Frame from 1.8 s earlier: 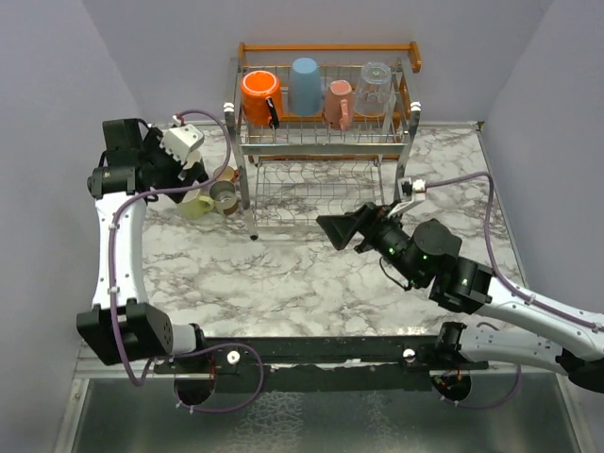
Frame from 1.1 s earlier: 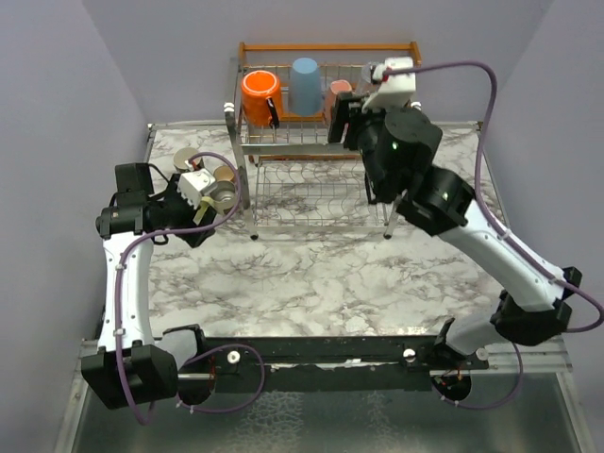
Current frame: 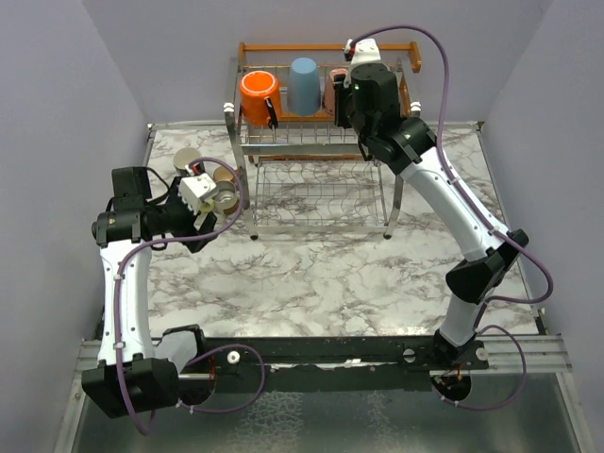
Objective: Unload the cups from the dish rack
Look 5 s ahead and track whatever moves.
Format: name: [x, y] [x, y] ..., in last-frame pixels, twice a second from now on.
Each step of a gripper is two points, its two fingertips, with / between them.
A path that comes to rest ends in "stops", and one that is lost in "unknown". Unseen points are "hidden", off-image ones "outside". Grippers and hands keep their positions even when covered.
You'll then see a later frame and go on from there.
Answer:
pink mug: [339, 93] [339, 88] [364, 107] [319, 210] [281, 225] [269, 233] [262, 235] [277, 255] [302, 263] [331, 267] [349, 267]
robot's left gripper: [198, 210]/[217, 234] [204, 214]/[221, 238] [212, 211]/[228, 240] [227, 212]/[242, 249] [246, 217]/[258, 248] [249, 220]/[257, 241] [252, 228]/[253, 232] [270, 241]/[271, 244] [298, 267]/[298, 270] [336, 258]/[336, 260] [351, 257]/[351, 260]
robot's right gripper: [338, 103]/[347, 102] [345, 96]/[349, 96] [373, 121]/[376, 120] [333, 218]/[334, 218] [291, 236]/[292, 236] [283, 243]/[283, 244] [268, 251]/[268, 252] [295, 241]/[304, 244] [370, 204]/[396, 210] [414, 200]/[443, 212] [425, 198]/[454, 211]

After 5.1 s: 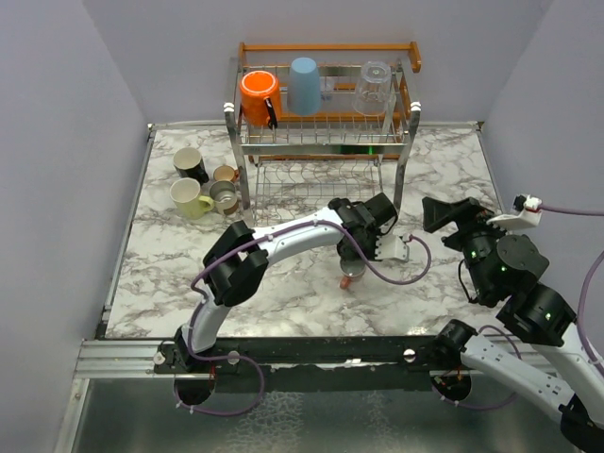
clear glass tumbler: [373, 89] [373, 89] [373, 89] [373, 89] [373, 89] [372, 88] [371, 86] [371, 88] [378, 117] [376, 187] [353, 246]
robot's left gripper: [353, 255]/[352, 260] [357, 239]/[355, 261] [326, 216]/[326, 257] [277, 241]/[278, 281] [280, 238]/[282, 277] [280, 237]/[283, 276] [280, 237]/[283, 277] [285, 218]/[293, 258] [278, 203]/[290, 241] [284, 213]/[293, 252] [294, 225]/[302, 263]
robot's right gripper: [426, 197]/[455, 210] [429, 193]/[459, 205] [395, 138]/[435, 148] [348, 79]/[395, 82] [361, 79]/[404, 79] [359, 69]/[399, 68] [350, 76]/[382, 74] [353, 78]/[383, 77] [381, 78]/[409, 76] [368, 198]/[385, 194] [357, 231]/[360, 238]

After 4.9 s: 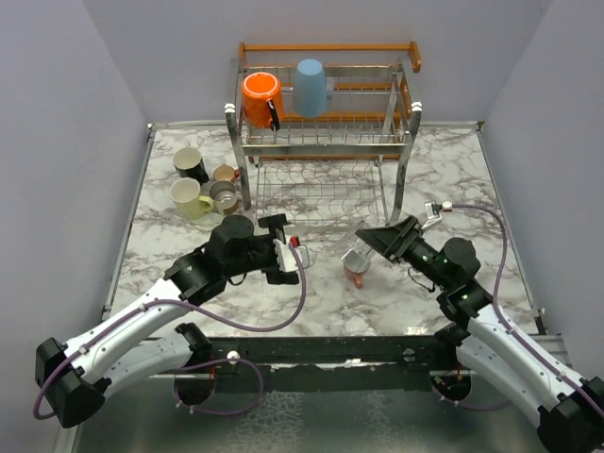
clear glass tumbler: [356, 245] [340, 247] [323, 246] [316, 245] [304, 242] [300, 254] [311, 264] [315, 261] [318, 260] stops
robot's left gripper: [292, 224]/[300, 263] [308, 221]/[315, 257] [310, 233]/[313, 249] [304, 230]/[304, 232] [295, 230]/[296, 232] [298, 252]/[298, 254] [308, 254]/[307, 259] [319, 234]/[315, 260] [317, 234]/[316, 253] [324, 238]/[323, 251] [326, 251]/[326, 257]
robot's right gripper: [359, 231]/[364, 236] [339, 230]/[341, 239] [321, 230]/[321, 239] [318, 231]/[326, 240] [346, 220]/[368, 226] [364, 206]/[392, 213] [385, 203]/[416, 213] [390, 203]/[421, 214] stops

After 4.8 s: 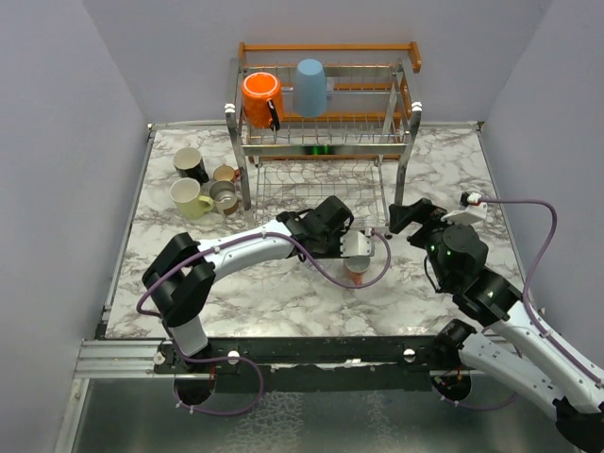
blue cup: [310, 89] [310, 89] [310, 89] [310, 89] [310, 88] [318, 75] [374, 91] [346, 174] [321, 221] [306, 228] [295, 226]
robot's left gripper: [326, 245]/[326, 253] [322, 248]/[323, 259] [306, 207]/[313, 246] [255, 216]/[267, 254] [249, 225]/[260, 264] [247, 226]/[259, 265] [255, 219]/[269, 256] [273, 217]/[287, 255] [282, 222]/[294, 259] [290, 220]/[299, 243] [286, 223]/[287, 225]
robot's right gripper: [393, 205]/[423, 216] [391, 201]/[421, 211] [369, 135]/[403, 140] [291, 99]/[329, 94] [295, 94]/[330, 86] [302, 86]/[328, 79] [360, 102]/[386, 97] [344, 213]/[357, 209] [320, 224]/[327, 227] [303, 234]/[304, 239] [297, 237]/[300, 244]

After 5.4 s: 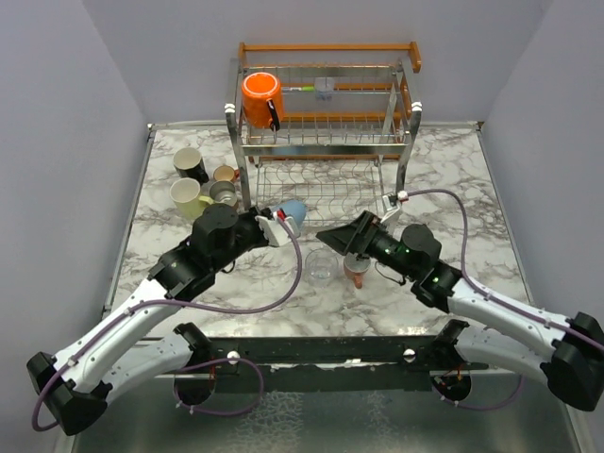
blue cup: [284, 217] [273, 247] [276, 251] [280, 249] stops
orange mug with black handle: [262, 100] [262, 100] [262, 100] [262, 100] [262, 100] [262, 100] [262, 99] [263, 96] [277, 89] [317, 53] [335, 151]
robot's left gripper: [269, 211]/[270, 213] [265, 245]/[265, 246] [274, 244]/[274, 246] [278, 223]/[280, 247] [250, 223]/[257, 259] [236, 239]/[245, 274] [235, 239]/[244, 274] [234, 236]/[244, 272] [238, 229]/[250, 264] [242, 200]/[263, 235] [250, 191]/[273, 227]
robot's right gripper: [319, 233]/[332, 237] [343, 224]/[364, 227] [347, 223]/[370, 226] [348, 213]/[371, 215] [311, 129]/[343, 126] [259, 113]/[290, 102] [268, 108]/[283, 101] [270, 106]/[274, 103] [283, 98]/[287, 96] [328, 67]/[332, 66] [361, 162]/[364, 160]

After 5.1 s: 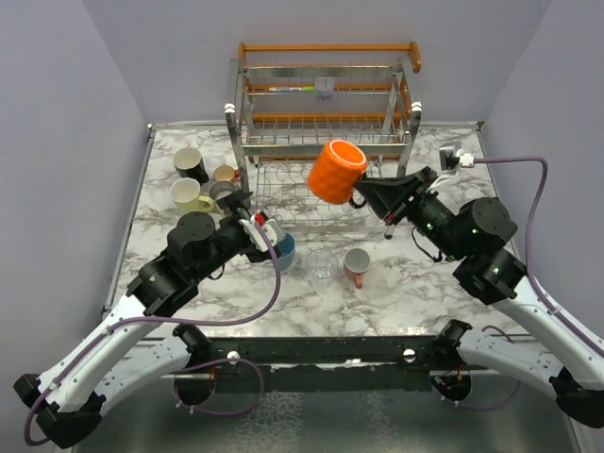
orange mug with black handle: [337, 173] [311, 225] [306, 228] [300, 230] [280, 236] [250, 262] [253, 280] [263, 284] [270, 287] stops
robot's left gripper: [255, 193]/[277, 230] [276, 206]/[290, 244] [282, 216]/[291, 250] [287, 213]/[293, 228] [283, 217]/[285, 220] [242, 235]/[243, 239] [252, 271]/[252, 274] [267, 270]/[267, 273] [269, 260]/[271, 280] [241, 221]/[254, 252] [180, 216]/[209, 234]
robot's right gripper: [356, 181]/[358, 180] [329, 226]/[330, 226] [322, 230]/[323, 231] [316, 236]/[315, 237] [304, 248]/[304, 251] [327, 226]/[345, 226] [356, 227]/[387, 231] [364, 237]/[395, 241] [367, 238]/[398, 242] [364, 237]/[397, 240] [394, 230]/[424, 242]

